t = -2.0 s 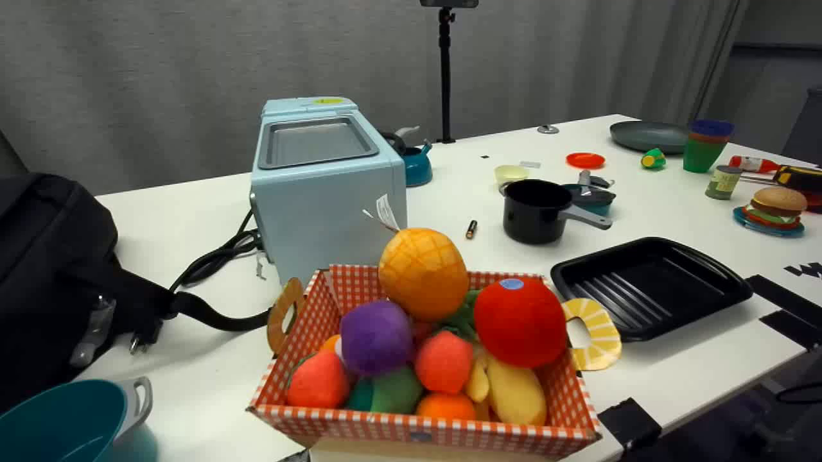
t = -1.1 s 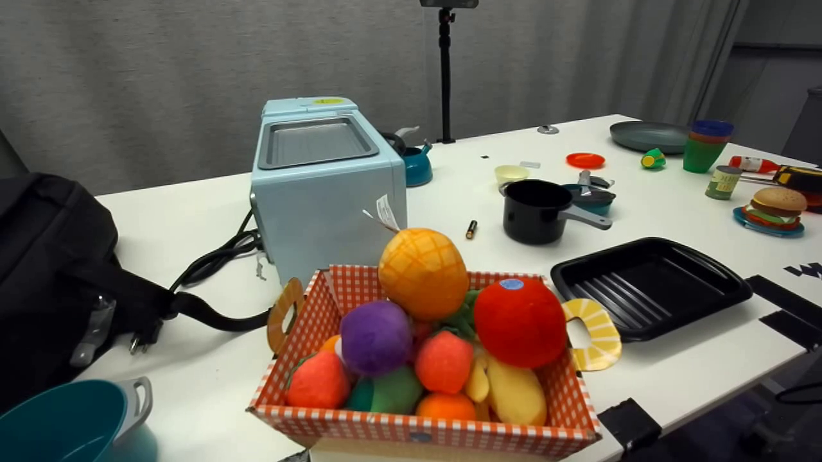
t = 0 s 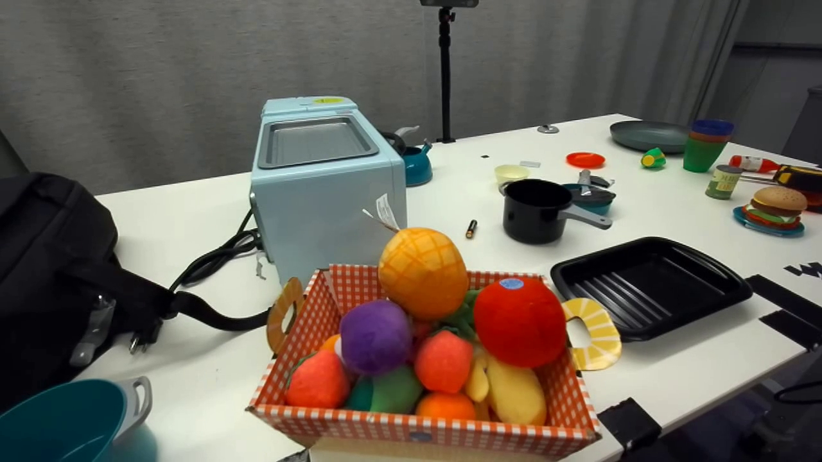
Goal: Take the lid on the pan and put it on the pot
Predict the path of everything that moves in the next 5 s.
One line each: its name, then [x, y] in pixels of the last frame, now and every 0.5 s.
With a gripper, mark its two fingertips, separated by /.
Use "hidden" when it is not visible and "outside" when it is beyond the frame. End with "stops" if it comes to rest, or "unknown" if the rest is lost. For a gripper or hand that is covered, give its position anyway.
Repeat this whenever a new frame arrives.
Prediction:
gripper: outside outside outside [782, 9]/[719, 11] [741, 14]/[679, 17] [740, 17]/[678, 20] [707, 49]/[644, 56] [673, 87]/[614, 96] [651, 116]/[597, 125] [639, 135]/[588, 143] [631, 143]/[581, 150]

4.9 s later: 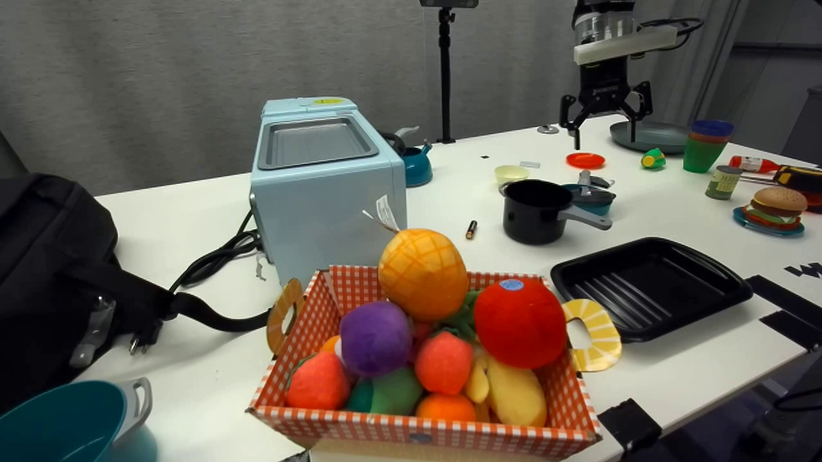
round glass lid with gray handle: [587, 194] [587, 194] [587, 194] [587, 194] [587, 194] [590, 194] [578, 176] [557, 159] [543, 170] [542, 181] [540, 187]
gripper: [631, 143]/[581, 150] [630, 143]/[580, 150] [622, 161]/[574, 168] [620, 178]/[573, 185] [612, 190]/[577, 194] [597, 191]/[589, 192] [587, 177]/[580, 177] [562, 152]/[555, 152] [546, 163]/[539, 164] [546, 176]/[539, 177] [552, 175]/[534, 178]

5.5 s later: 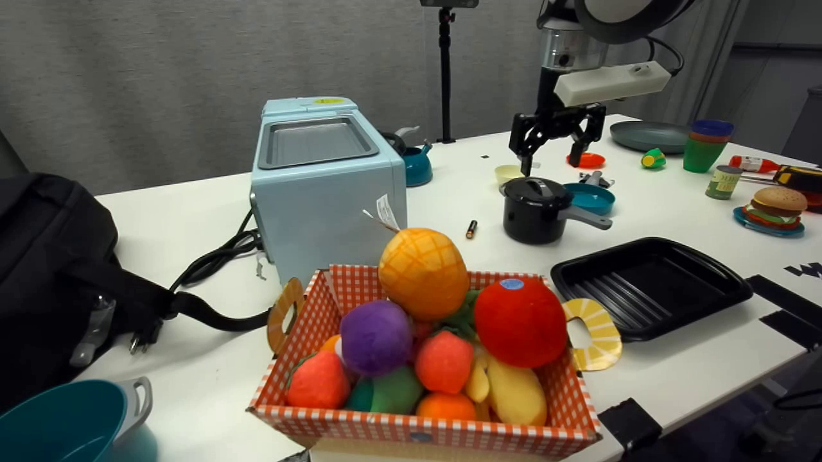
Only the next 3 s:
gripper: [571, 165]/[527, 174] [619, 170]/[573, 183] [662, 168]/[614, 180] [678, 161]/[630, 168] stops

